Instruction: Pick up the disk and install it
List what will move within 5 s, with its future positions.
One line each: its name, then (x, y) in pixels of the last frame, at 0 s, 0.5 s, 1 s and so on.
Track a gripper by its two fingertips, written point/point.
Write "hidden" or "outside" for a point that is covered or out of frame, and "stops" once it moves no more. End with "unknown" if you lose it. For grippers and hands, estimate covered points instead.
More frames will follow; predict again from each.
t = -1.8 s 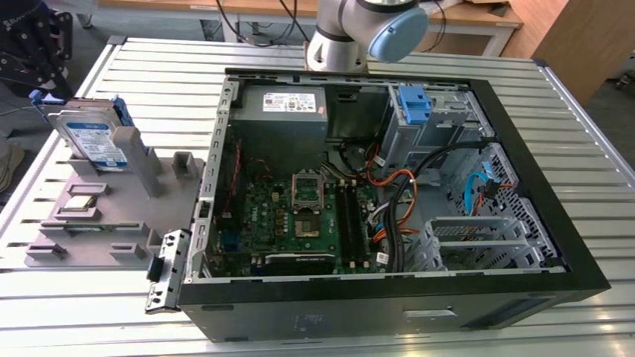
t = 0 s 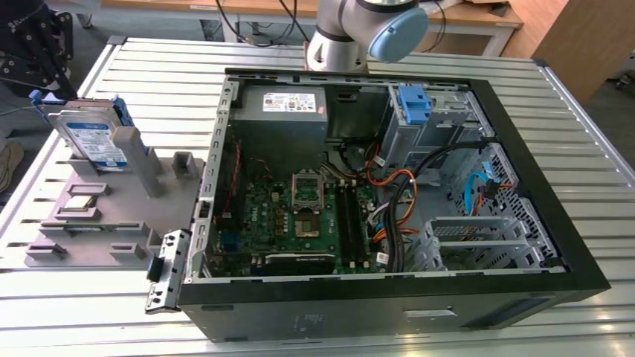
gripper: (72, 105)/(71, 106) (73, 105)/(72, 105) (73, 105)/(72, 105) (74, 105)/(74, 106) (74, 106)/(74, 106) (74, 106)/(74, 106) (74, 106)/(74, 106) (77, 104)/(73, 109) (80, 99)/(68, 114) stops

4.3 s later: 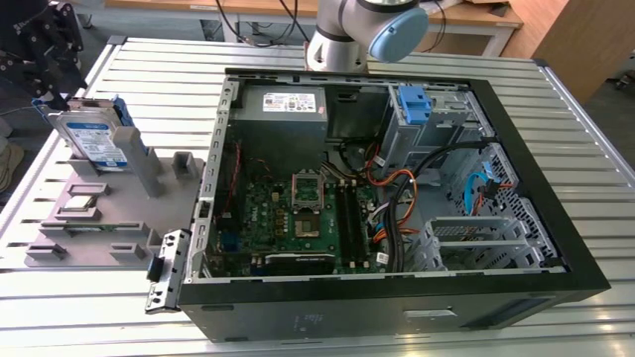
gripper: (82, 96)/(66, 116) (83, 96)/(66, 117) (84, 97)/(69, 119) (85, 99)/(70, 120) (86, 101)/(71, 122) (87, 103)/(73, 125) (88, 106)/(75, 127) (89, 108)/(77, 130) stops

